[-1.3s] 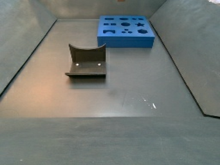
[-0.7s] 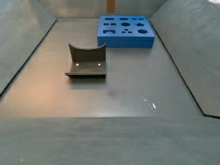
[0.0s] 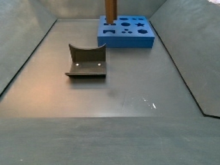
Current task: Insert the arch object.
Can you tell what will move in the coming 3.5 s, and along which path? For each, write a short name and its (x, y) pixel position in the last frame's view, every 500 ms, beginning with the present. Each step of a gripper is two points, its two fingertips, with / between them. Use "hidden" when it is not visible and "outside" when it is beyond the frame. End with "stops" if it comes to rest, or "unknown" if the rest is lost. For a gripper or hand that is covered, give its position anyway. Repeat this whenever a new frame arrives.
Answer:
brown arch peg: (111, 10) (111, 11) (111, 11) (110, 12) (109, 14) (108, 16) (108, 17) (109, 18)
robot gripper: outside outside outside outside outside (113, 11)/(112, 7) (113, 15)/(113, 12) (114, 17)/(113, 13)

